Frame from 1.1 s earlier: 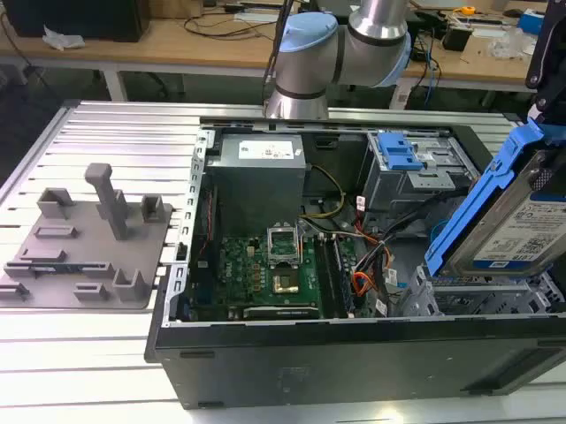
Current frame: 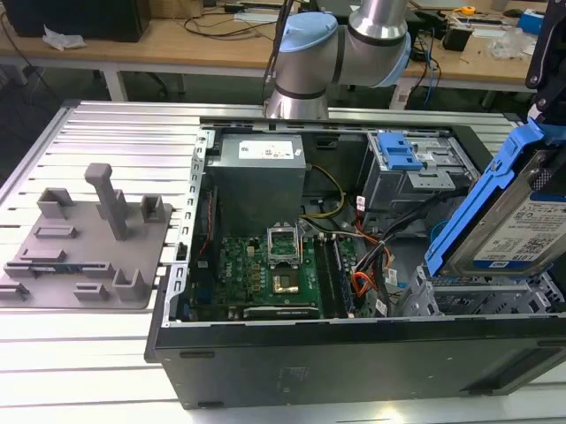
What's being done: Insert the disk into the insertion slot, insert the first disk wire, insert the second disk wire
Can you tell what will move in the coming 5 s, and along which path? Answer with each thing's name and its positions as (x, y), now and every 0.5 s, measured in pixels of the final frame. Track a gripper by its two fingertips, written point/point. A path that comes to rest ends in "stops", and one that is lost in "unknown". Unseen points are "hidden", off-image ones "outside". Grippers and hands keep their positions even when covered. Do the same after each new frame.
hard disk in blue caddy: (525, 208) (527, 206) (528, 204) (529, 201) (531, 199) (532, 200) (534, 201) (536, 201) (538, 202) (533, 204) (529, 205)
gripper: (523, 160)/(543, 185) (519, 153)/(537, 178) (518, 151)/(536, 176) (523, 152)/(542, 177) (528, 152)/(546, 178) (528, 152)/(546, 178) (530, 153)/(549, 178) (535, 155)/(554, 180) (532, 158)/(550, 183) (526, 158)/(544, 182) (521, 162)/(538, 186)

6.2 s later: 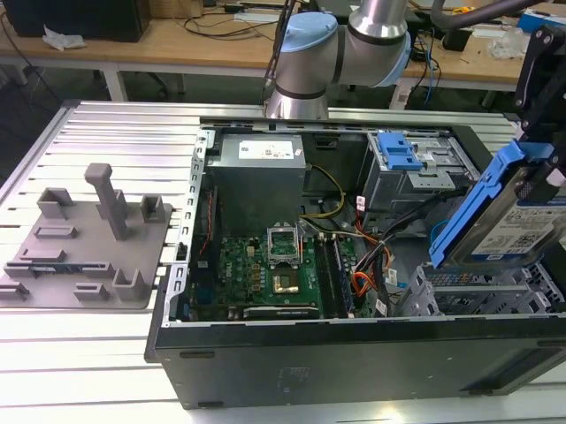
hard disk in blue caddy: (518, 211) (516, 213) (515, 216) (513, 218) (512, 220) (511, 222) (509, 224) (507, 227) (505, 230) (503, 233) (501, 237)
gripper: (512, 170)/(528, 194) (510, 173)/(525, 197) (509, 175)/(524, 198) (508, 176)/(524, 200) (507, 178)/(523, 202) (506, 181)/(522, 205) (506, 184)/(521, 208) (504, 187)/(519, 211) (501, 191)/(516, 214) (498, 195)/(512, 219) (496, 197)/(511, 221)

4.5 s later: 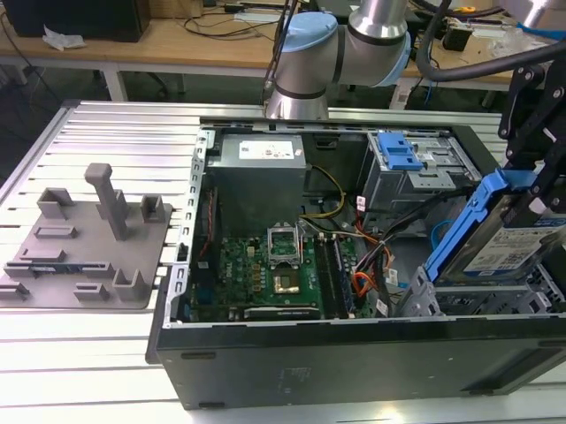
hard disk in blue caddy: (503, 233) (501, 237) (500, 239) (492, 250) (480, 267) (467, 284) (455, 302) stops
gripper: (498, 195)/(512, 219) (496, 197)/(511, 221) (496, 199)/(510, 222) (491, 208)/(504, 232) (487, 211)/(504, 241) (485, 206)/(508, 246) stops

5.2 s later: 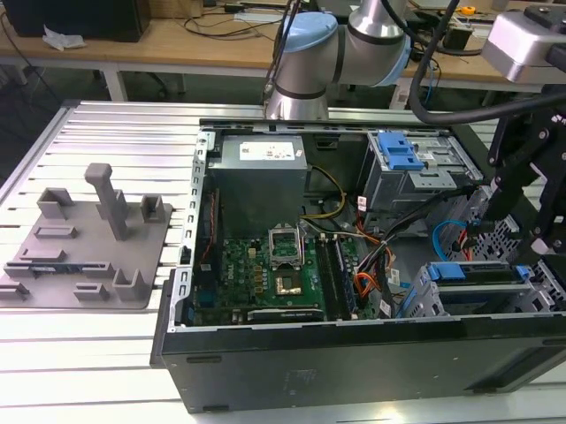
gripper: (491, 217)/(518, 257) (499, 229)/(527, 268) (490, 216)/(519, 248) (485, 200)/(512, 229) (497, 199)/(524, 226) (491, 196)/(514, 221) (484, 188)/(507, 209) (487, 191)/(511, 211) (490, 196)/(516, 214) (491, 197)/(518, 213) (494, 195)/(511, 205)

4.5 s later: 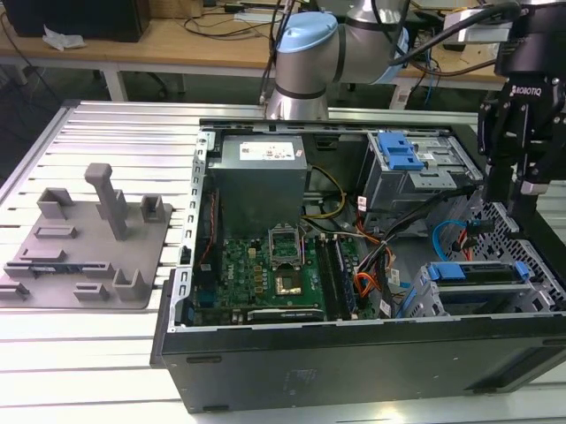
gripper: (491, 197)/(518, 213) (494, 195)/(511, 205) (488, 198)/(503, 208) (483, 200)/(498, 211) (479, 205)/(493, 215) (476, 210)/(490, 220) (475, 213)/(489, 223) (474, 215)/(488, 225) (476, 217)/(489, 227) stops

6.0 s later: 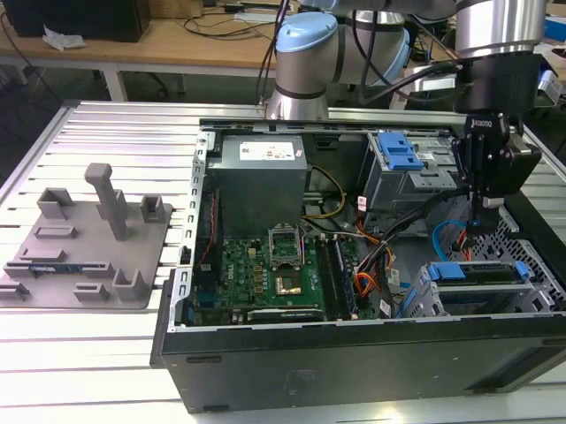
gripper: (480, 222)/(484, 224) (480, 222)/(483, 224) (485, 222)/(489, 224) (484, 219)/(488, 221) (482, 216)/(485, 219) (480, 214)/(483, 216) (477, 212)/(480, 215) (481, 211)/(484, 215) (491, 223)/(494, 226) (498, 234)/(501, 238) (495, 233)/(498, 237)

